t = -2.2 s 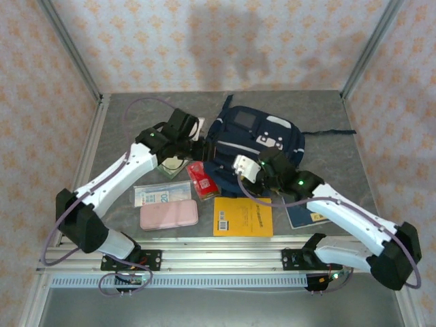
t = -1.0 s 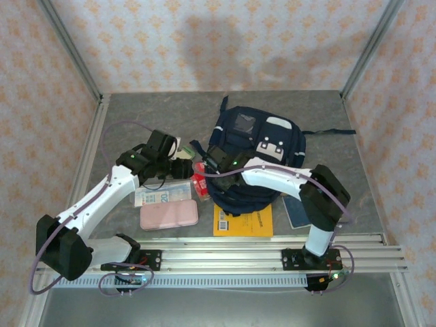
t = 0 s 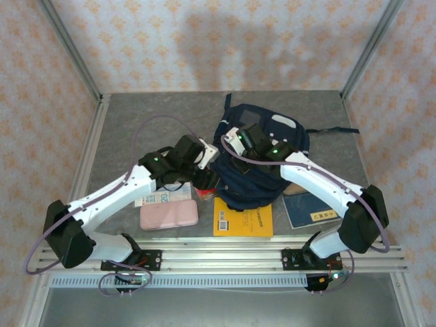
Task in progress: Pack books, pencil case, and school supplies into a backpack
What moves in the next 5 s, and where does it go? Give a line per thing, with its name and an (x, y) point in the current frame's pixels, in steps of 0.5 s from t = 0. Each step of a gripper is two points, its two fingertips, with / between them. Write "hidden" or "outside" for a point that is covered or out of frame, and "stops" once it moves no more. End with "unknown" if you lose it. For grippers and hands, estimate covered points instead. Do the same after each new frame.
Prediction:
navy blue backpack: (258, 155) (257, 157) (257, 157) (257, 157) (257, 157) (257, 157) (257, 157) (257, 157) (257, 157) (251, 153) (251, 149)
left gripper: (221, 179)/(215, 190) (228, 186)/(220, 196) (227, 191)/(218, 201) (227, 196)/(219, 205) (226, 199)/(219, 206) (226, 199)/(220, 204) (226, 198)/(221, 202) (226, 196)/(223, 199) (227, 194)/(224, 197) (228, 193)/(225, 196) (222, 178)/(218, 187)
right gripper: (238, 168)/(240, 171) (238, 169)/(241, 172) (238, 169)/(241, 172) (238, 169)/(241, 172) (238, 169)/(241, 172) (243, 172)/(246, 177) (248, 177)/(253, 184) (254, 182)/(260, 192) (262, 193)/(268, 203) (270, 183)/(272, 187) (277, 174)/(279, 178)

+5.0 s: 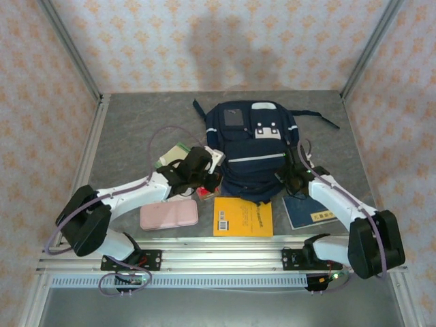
left gripper: (222, 178)/(218, 187) (221, 172)/(217, 183) (198, 157)/(196, 170) (193, 161)/(191, 174) (198, 160)/(196, 172) (220, 167)/(215, 178) (233, 176)/(225, 187) (237, 185)/(229, 194) (231, 183)/(225, 190) (226, 179)/(221, 187) (225, 179)/(221, 187)
right gripper: (277, 174)/(279, 178) (260, 147)/(266, 157) (225, 159)/(232, 168) (217, 161)/(224, 170) (223, 153)/(227, 158) (225, 140)/(228, 143) (225, 135)/(228, 138) stops

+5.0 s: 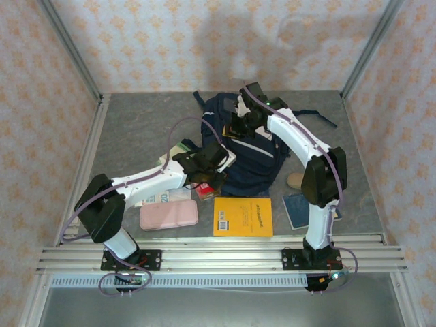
left gripper: (225, 179)/(221, 187) (226, 178)/(221, 185) (226, 177)/(221, 184) (224, 175)/(218, 183) (227, 177)/(220, 188) (228, 178)/(221, 190) (229, 180)/(222, 190) (229, 180)/(223, 189) (224, 178)/(221, 182) (214, 172)/(212, 175) (207, 162)/(206, 165)

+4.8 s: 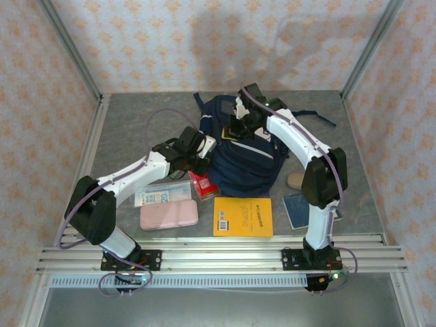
navy blue backpack: (245, 145) (244, 145) (244, 144) (241, 142) (231, 140) (226, 140) (226, 140) (226, 140) (226, 136) (224, 129) (223, 128)
left gripper: (208, 166)/(206, 168) (206, 156)/(205, 159) (204, 145)/(204, 147) (200, 132)/(199, 135) (189, 123)/(189, 127) (190, 125)/(190, 136) (209, 141)/(205, 153) (233, 163)/(223, 172) (235, 159)/(228, 164) (231, 145)/(228, 148) (235, 139)/(232, 142)
right gripper: (223, 136)/(225, 138) (223, 136)/(225, 139) (222, 137)/(224, 139) (218, 136)/(220, 138) (209, 125)/(211, 134) (230, 125)/(231, 136) (258, 133)/(255, 144) (270, 139)/(266, 151) (268, 144)/(264, 155) (264, 142)/(259, 153) (258, 134)/(256, 144)

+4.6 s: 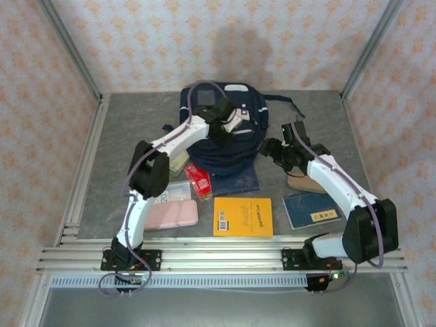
navy blue backpack: (223, 128) (223, 128) (222, 128) (222, 128) (222, 127) (222, 128) (221, 128) (223, 125) (228, 119) stops
tan glasses case: (309, 183) (309, 183) (309, 183) (309, 183) (309, 183) (309, 183) (309, 183) (309, 180) (307, 159) (268, 116) (238, 104)
blue book with yellow label: (310, 209) (310, 209) (310, 209) (310, 209) (310, 209) (310, 209) (310, 208) (310, 204) (309, 198) stops
left gripper: (231, 143)/(228, 146) (236, 138)/(232, 141) (240, 134)/(237, 137) (244, 135)/(242, 138) (238, 131)/(235, 133) (229, 116)/(227, 119) (227, 112)/(225, 116) (225, 105)/(223, 108) (224, 94)/(222, 97) (225, 91)/(223, 95) (224, 89)/(223, 93)
right gripper: (263, 142)/(259, 153) (257, 133)/(256, 143) (252, 124)/(252, 134) (247, 118)/(250, 127) (247, 113)/(256, 133) (284, 143)/(303, 177) (293, 160)/(306, 189) (297, 168)/(306, 191) (295, 150)/(303, 170) (257, 112)/(266, 129) (231, 97)/(240, 116)

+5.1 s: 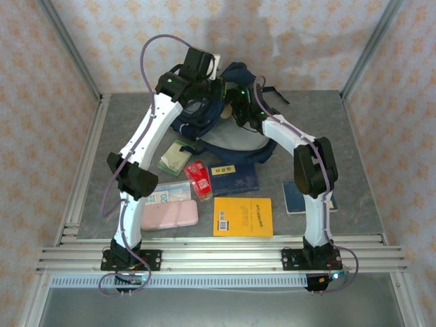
navy blue backpack: (227, 117) (224, 116) (225, 119) (230, 128) (230, 128) (228, 127) (228, 127) (228, 127) (228, 127) (226, 125) (222, 122)
tan glasses case: (233, 104) (221, 112) (214, 117) hidden hidden hidden hidden hidden hidden hidden hidden
pink pencil case: (169, 215) (169, 215) (169, 215) (169, 215) (169, 215) (169, 215) (169, 215) (168, 215) (167, 216) (185, 194) (215, 157)
left gripper: (224, 89)/(223, 92) (220, 86)/(219, 89) (225, 91)/(224, 94) (243, 106)/(242, 110) (239, 106)/(238, 109) (237, 111)/(236, 114) (235, 111)/(235, 115) (234, 111)/(234, 114) (234, 111)/(233, 114) (229, 106)/(228, 109) (220, 98)/(219, 101)
right gripper: (227, 95)/(235, 114) (227, 98)/(230, 114) (235, 115)/(234, 128) (255, 152)/(252, 166) (213, 183)/(220, 196) (195, 207)/(196, 219) (192, 212)/(192, 224) (190, 215)/(190, 226) (188, 218)/(188, 227) (201, 202)/(200, 210) (224, 173)/(220, 182)

